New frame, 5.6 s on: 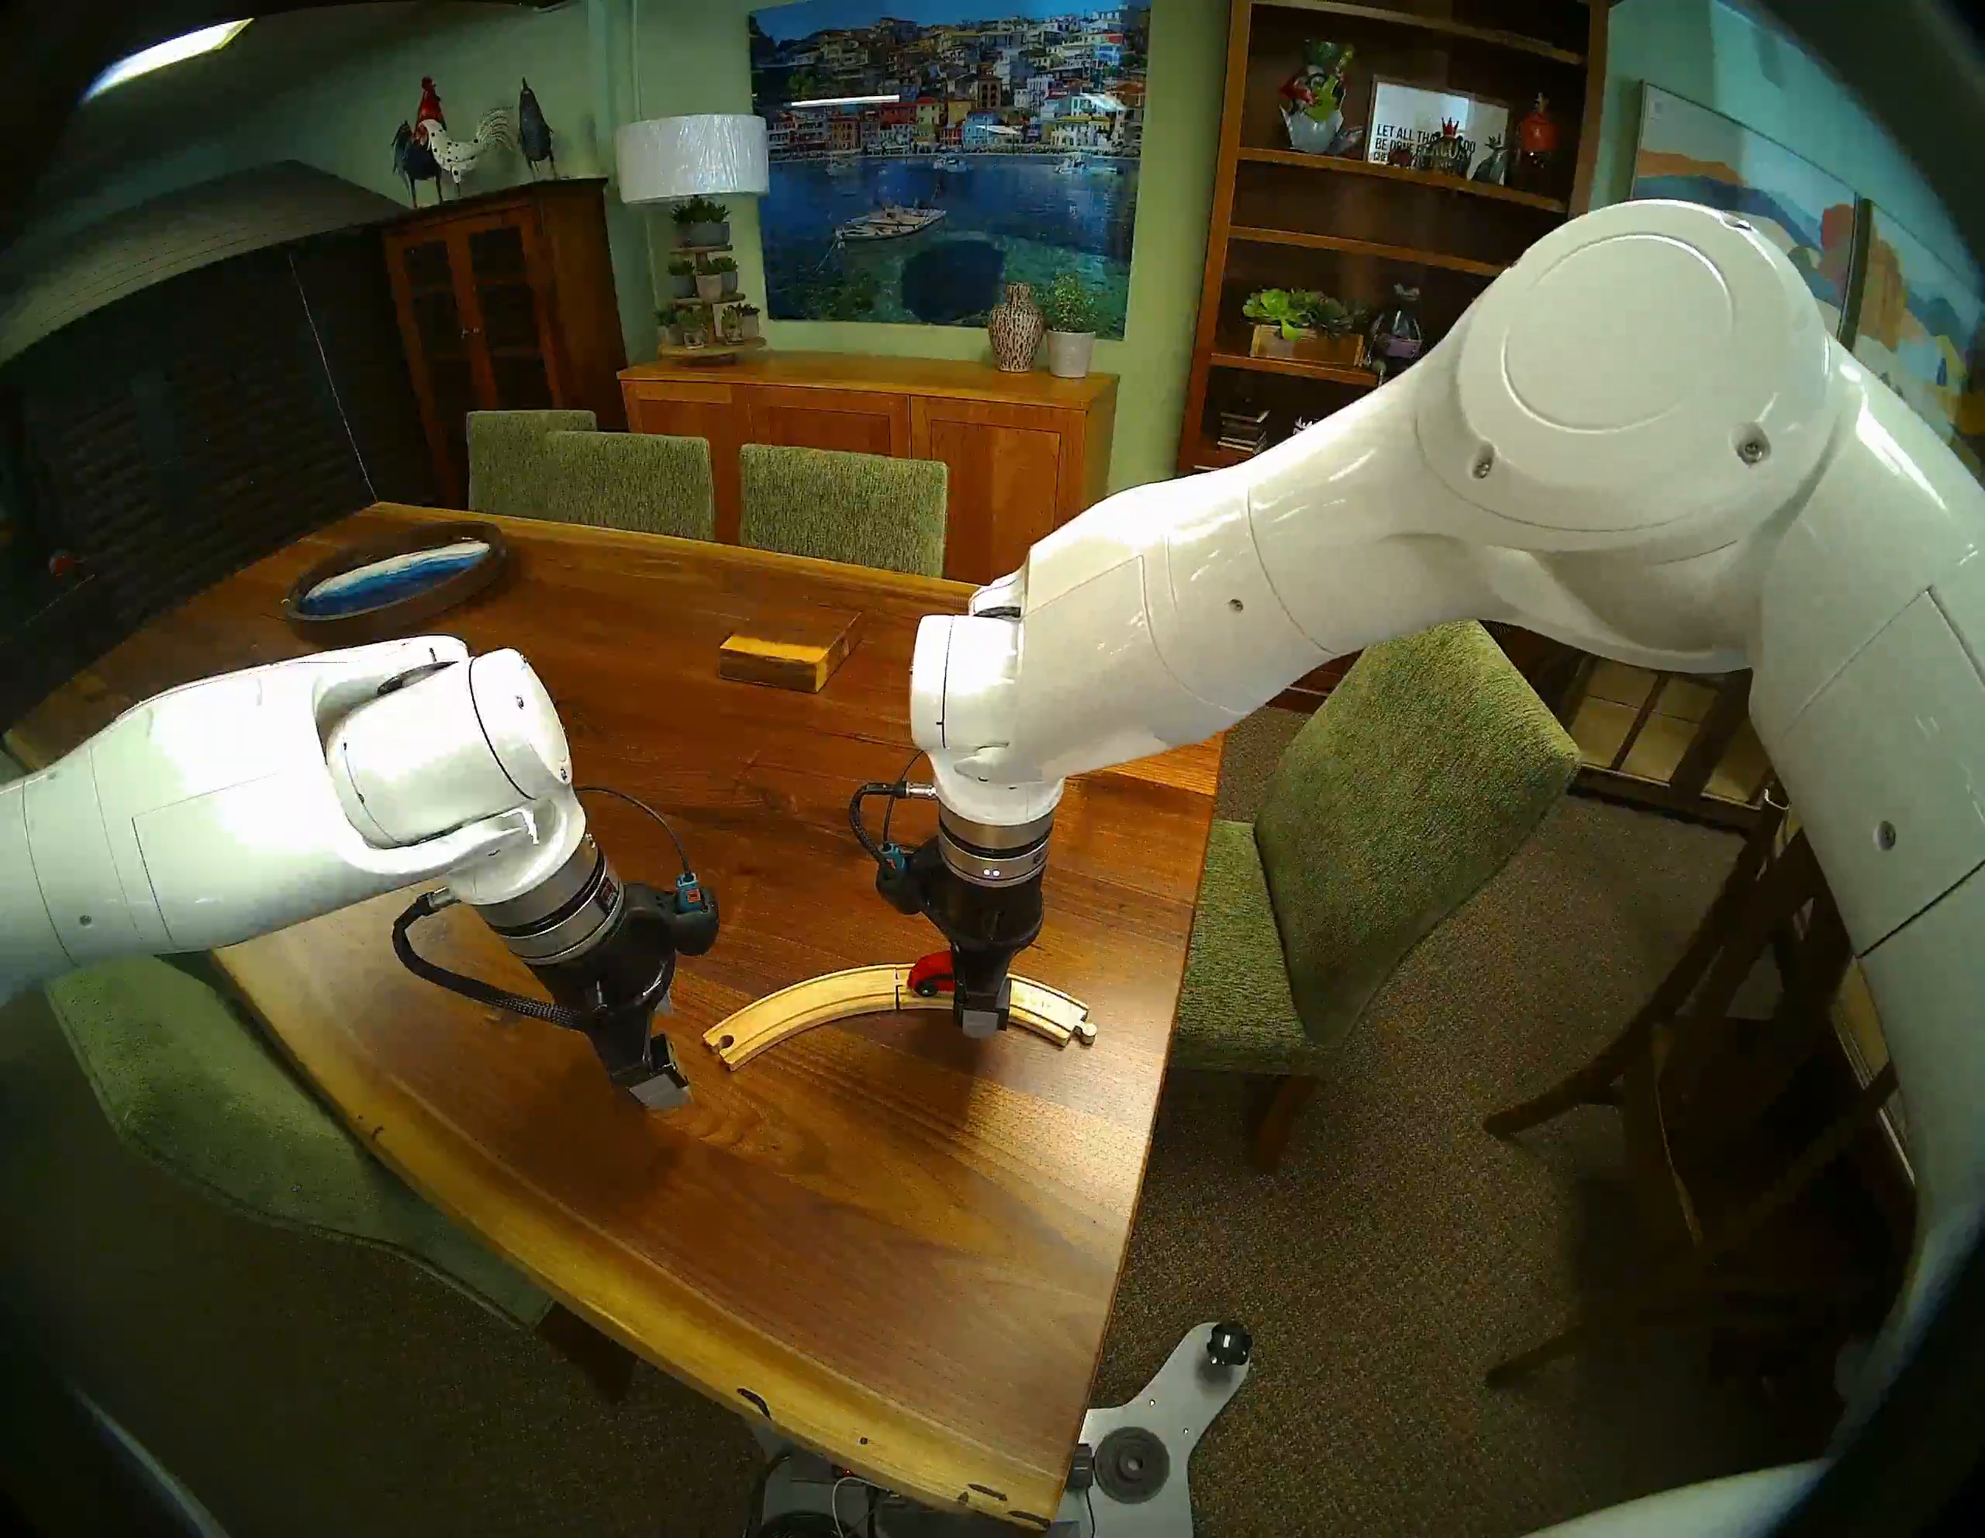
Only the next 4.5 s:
red toy train: (949, 977) (949, 977) (949, 977) (935, 977) (916, 977) (895, 978) (868, 980) stops
robot's right gripper: (991, 922)/(984, 1004) (1017, 912)/(1007, 989) (1012, 931)/(1012, 933) (1001, 934)/(1001, 937) (974, 927)/(974, 929) (947, 938)/(946, 940) (923, 940)/(923, 942) (973, 959)/(973, 961) (1050, 954)/(1050, 956) (1077, 930)/(1072, 951)

